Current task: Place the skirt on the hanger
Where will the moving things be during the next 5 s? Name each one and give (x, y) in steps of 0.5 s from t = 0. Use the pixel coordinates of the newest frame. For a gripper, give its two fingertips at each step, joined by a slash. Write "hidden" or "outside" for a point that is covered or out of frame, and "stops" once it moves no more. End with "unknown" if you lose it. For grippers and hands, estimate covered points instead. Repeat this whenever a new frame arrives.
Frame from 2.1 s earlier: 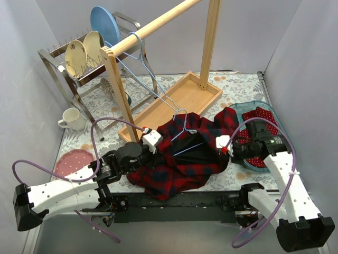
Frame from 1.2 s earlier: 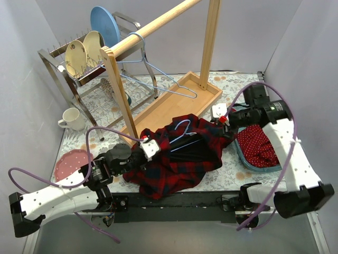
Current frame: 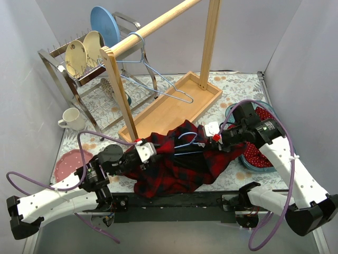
red plaid skirt: (180, 160) (186, 159) (196, 153) (202, 144) (209, 132) (210, 132) (211, 132) (213, 131) (213, 112) (208, 83) (197, 74)
blue wire hanger: (189, 148) (197, 140) (208, 133) (215, 122) (217, 109) (217, 109) (217, 107) (217, 104) (216, 84) (205, 53) (197, 40)
robot's left gripper: (161, 146)/(164, 154) (160, 133)/(170, 153) (152, 129)/(166, 150) (149, 137)/(162, 156) (171, 144)/(186, 155) (185, 137)/(196, 141) (184, 140)/(185, 140) (181, 143)/(186, 144) (174, 139)/(189, 146) (159, 144)/(171, 160) (147, 146)/(160, 163)
robot's right gripper: (202, 149)/(202, 148) (212, 143)/(212, 142) (223, 139)/(224, 138) (232, 126)/(233, 125) (233, 119)/(234, 117) (232, 119)/(233, 118) (233, 117)/(233, 117) (233, 112)/(234, 111) (234, 95)/(235, 94) (221, 59)/(221, 57) (212, 48)/(212, 47)

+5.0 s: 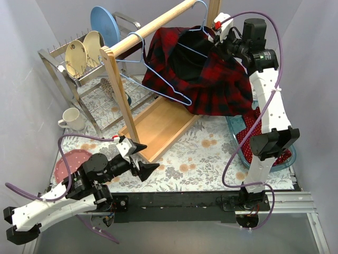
red plaid skirt: (197, 74) (195, 66) (191, 63) (189, 63) (193, 68) (191, 71) (192, 68) stops
blue wire hanger: (197, 40) (196, 35) (193, 32) (189, 33) stops
red polka-dot skirt: (259, 139) (259, 139) (259, 139) (259, 139) (259, 139) (259, 139) (259, 139) (259, 139) (260, 138) (265, 133) (240, 109)
robot's right gripper: (212, 48)/(212, 47) (210, 45)/(211, 45) (208, 35)/(209, 34) (203, 39)/(204, 39) (205, 43)/(210, 37) (220, 57)/(232, 42) (244, 109)/(257, 99) (258, 137)/(271, 131) (261, 151)/(265, 149) (277, 114)/(277, 114) (262, 80)/(262, 80)

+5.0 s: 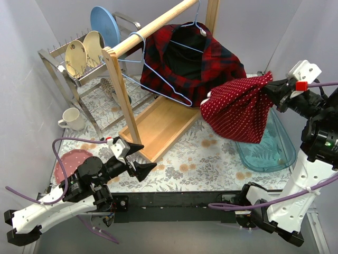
red polka-dot skirt: (238, 107) (218, 140) (203, 164) (198, 170) (199, 170) (199, 170) (189, 143) (187, 142) (193, 141) (199, 142) (193, 162)
robot's left gripper: (144, 146)/(157, 163) (144, 146)/(157, 162) (145, 146)/(158, 162) (165, 156)/(178, 170) (174, 160)/(189, 174) (177, 168)/(178, 168) (165, 141)/(166, 142) (164, 147)/(165, 148) (165, 149)/(166, 150) (171, 149)/(172, 149) (160, 168)/(173, 175)
robot's right gripper: (260, 81)/(260, 81) (231, 116)/(231, 116) (198, 146)/(198, 139) (212, 148)/(219, 132) (210, 151)/(214, 138) (203, 143)/(203, 143) (216, 95)/(216, 95) (219, 108)/(219, 108) (222, 103)/(222, 103) (221, 107)/(221, 107) (208, 172)/(208, 172)

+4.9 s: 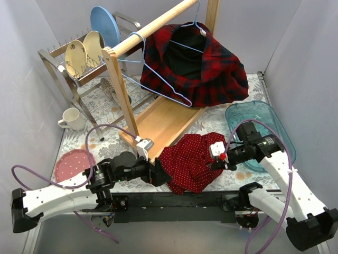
robot's left gripper: (159, 171)/(172, 177) (172, 169)/(186, 174) (185, 170)/(201, 176) (191, 167)/(198, 168) (188, 166)/(189, 166) (173, 152)/(174, 152) (162, 176)/(172, 177) (160, 173)/(170, 173) (156, 165)/(164, 165) (162, 160)/(165, 160) (167, 153)/(168, 154)
robot's right gripper: (210, 169)/(210, 169) (208, 193)/(201, 182) (219, 137)/(223, 127) (211, 144)/(216, 135) (208, 145)/(208, 145) (212, 142)/(212, 139) (201, 158)/(199, 147) (187, 152)/(185, 144) (183, 151)/(182, 146) (184, 154)/(182, 147) (182, 154)/(181, 146)

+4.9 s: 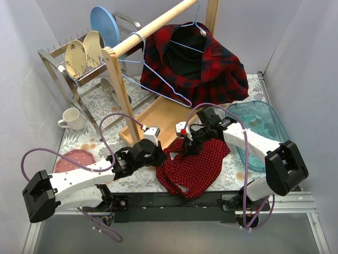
red polka-dot skirt: (192, 166) (192, 165) (192, 165) (193, 162) (195, 156) (199, 150) (199, 150) (201, 143) (203, 135) (208, 123) (228, 142)
robot's left gripper: (166, 156)/(166, 156) (168, 151)/(169, 151) (169, 150)/(170, 150) (168, 151)/(174, 152) (178, 145)/(191, 149) (192, 163)/(208, 171) (186, 177)/(202, 182) (183, 172)/(184, 173) (160, 142)/(161, 143) (156, 121)/(157, 121) (183, 135)/(183, 136)
robot's right gripper: (183, 155)/(182, 147) (180, 150)/(179, 142) (179, 148)/(179, 141) (196, 132)/(196, 132) (206, 116)/(206, 116) (209, 110)/(209, 110) (208, 111)/(208, 111) (214, 104)/(214, 104) (237, 84)/(237, 84) (263, 73)/(263, 73) (297, 79)/(297, 79)

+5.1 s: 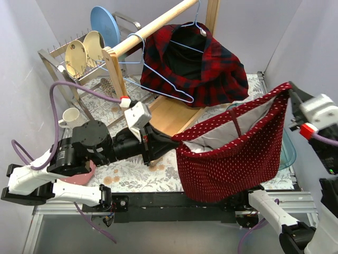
blue wire hanger: (145, 72) (145, 72) (143, 70) (140, 67) (138, 65) (138, 61) (138, 64) (139, 63) (138, 60) (137, 55) (162, 59)
red polka-dot skirt: (233, 147) (197, 170) (195, 167) (194, 163) (194, 163) (195, 167) stops
robot's left gripper: (178, 141)/(179, 142) (161, 153)/(162, 153) (154, 130)/(154, 130) (156, 130)/(159, 130) (156, 143)/(157, 143) (154, 165)/(161, 164) (149, 152)/(162, 153) (142, 142)/(156, 150) (140, 140)/(154, 148) stops
robot's right gripper: (287, 79)/(287, 79) (221, 121)/(221, 121) (215, 110)/(215, 110) (215, 109)/(215, 109) (217, 119)/(217, 119) (218, 143)/(222, 136) (215, 114)/(221, 98) (169, 74)/(175, 58) (152, 69)/(155, 64) (154, 60)/(154, 60) (180, 65)/(180, 65)

